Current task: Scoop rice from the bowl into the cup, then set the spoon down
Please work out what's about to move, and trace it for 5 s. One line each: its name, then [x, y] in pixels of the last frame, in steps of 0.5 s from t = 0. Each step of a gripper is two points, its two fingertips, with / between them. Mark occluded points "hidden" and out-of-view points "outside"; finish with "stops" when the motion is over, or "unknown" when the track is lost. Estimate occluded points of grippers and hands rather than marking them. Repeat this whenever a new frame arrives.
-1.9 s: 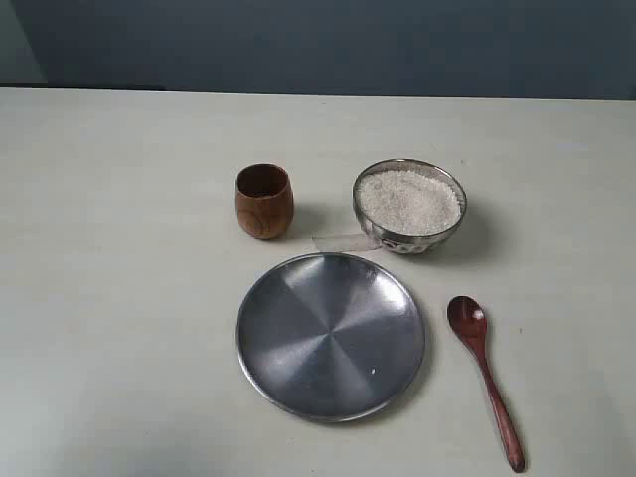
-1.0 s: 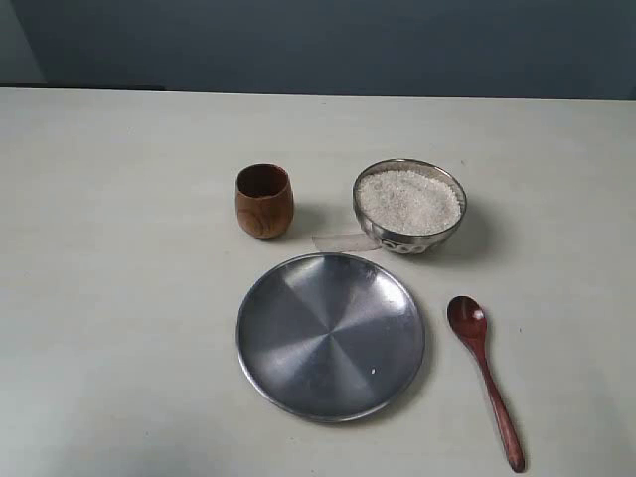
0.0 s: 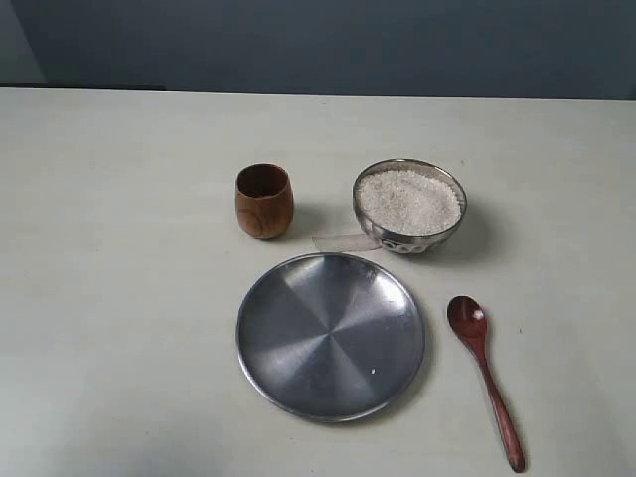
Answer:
robot's right gripper: outside outside outside outside outside outside outside outside outside outside [632, 108]/[632, 108]

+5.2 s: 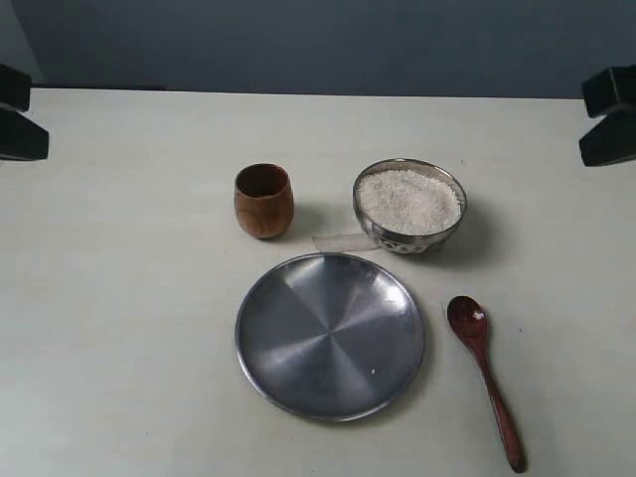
red-brown wooden spoon: [487, 380] [487, 380] [487, 380] [487, 380] [487, 380] [487, 380] [491, 379] [499, 381] [530, 338] [555, 227] [525, 180]
robot's left gripper: outside [59, 222]/[59, 221] [63, 242]/[64, 242] [63, 240]/[63, 240] [59, 241]/[59, 241] [59, 241]/[59, 241] [59, 240]/[59, 240] [59, 239]/[59, 239] [59, 239]/[59, 239] [60, 246]/[60, 246] [60, 247]/[60, 247]
robot's right gripper: [589, 151]/[589, 151] [567, 249]/[567, 249] [520, 309]/[520, 309] [503, 322]/[504, 322] [484, 415]/[526, 414] [485, 415]/[527, 412] [493, 423]/[524, 420] [503, 425]/[520, 423] [565, 397]/[582, 389] [584, 260]/[597, 246] [534, 208]/[543, 194]

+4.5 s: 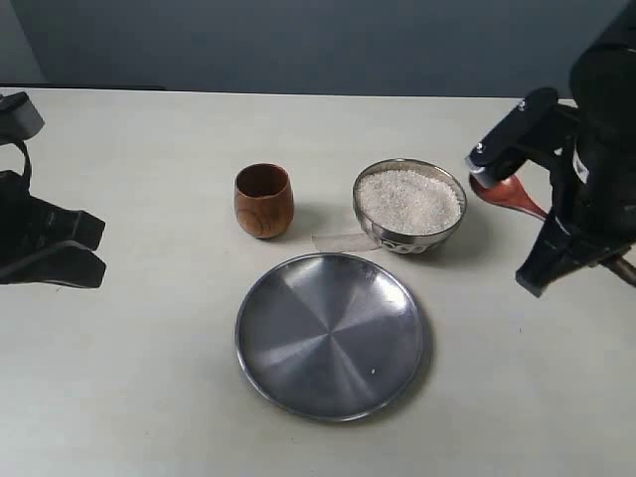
red-brown wooden spoon: [555, 227] [525, 180] [491, 160] [465, 183] [467, 186] [476, 171] [480, 182] [483, 194] [450, 132] [434, 48] hidden
robot's right gripper: [584, 260]/[597, 246] [534, 208]/[543, 194] [529, 172]/[535, 157] [503, 191]/[508, 176] [495, 217]/[501, 203] [511, 181]/[517, 166] [520, 226]/[526, 212] [515, 218]/[522, 203] [478, 177]/[490, 165] [422, 65]/[436, 52] [474, 61]/[479, 43]

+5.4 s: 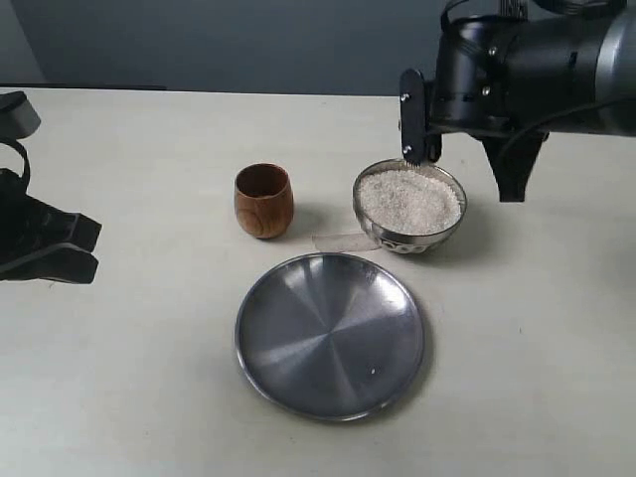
red-brown wooden spoon: hidden hidden hidden hidden hidden [459, 202] [472, 194] [471, 195] [452, 211] [454, 204] [431, 192]
robot's right gripper: [525, 128]/[525, 111] [547, 169]/[545, 153] [524, 169]/[521, 154] [516, 178]/[512, 163] [497, 210]/[495, 194] [502, 221]/[505, 206] [492, 229]/[498, 215] [515, 207]/[520, 192] [478, 238]/[486, 225] [472, 232]/[483, 222] [451, 223]/[462, 214]

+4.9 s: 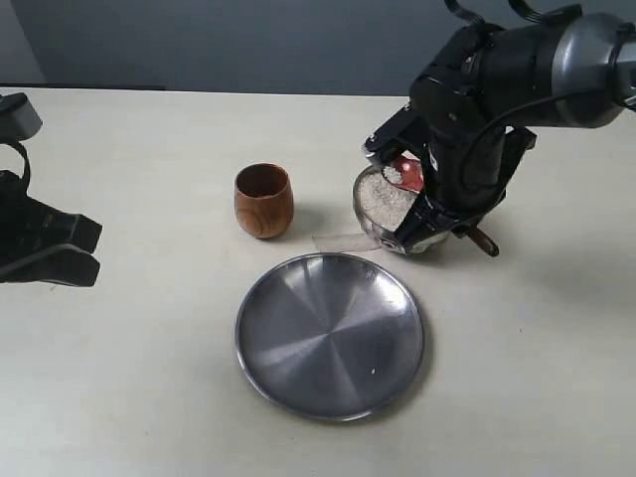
red-brown wooden spoon: [439, 204] [396, 145] [347, 162] [331, 162] [316, 161] [302, 162] [299, 169] [295, 176] [293, 179] [295, 179] [319, 186]
robot's right gripper: [455, 234]/[466, 224] [415, 175]/[426, 164] [365, 189]/[375, 178] [341, 177]/[350, 165] [334, 182]/[342, 170] [330, 189]/[337, 175] [329, 199]/[336, 186] [326, 206]/[333, 193] [323, 207]/[330, 194] [320, 202]/[328, 189] [353, 213]/[360, 199]

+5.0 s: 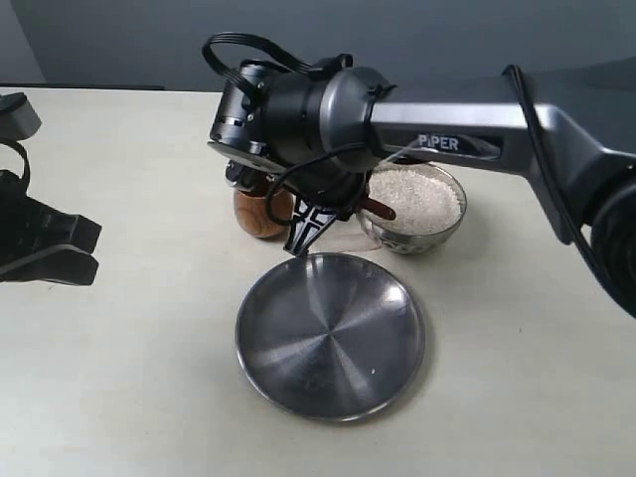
red-brown wooden spoon: [322, 187] [323, 178] [316, 170] [310, 175] hidden hidden hidden hidden hidden hidden hidden
robot's right gripper: [354, 211]/[361, 198] [357, 203]/[363, 189] [351, 187]/[357, 173] [344, 191]/[349, 177] [334, 180]/[337, 166] [343, 198]/[346, 183] [344, 181]/[347, 166] [344, 186]/[347, 172] [369, 194]/[371, 179] [369, 185]/[372, 170] [365, 192]/[374, 179]

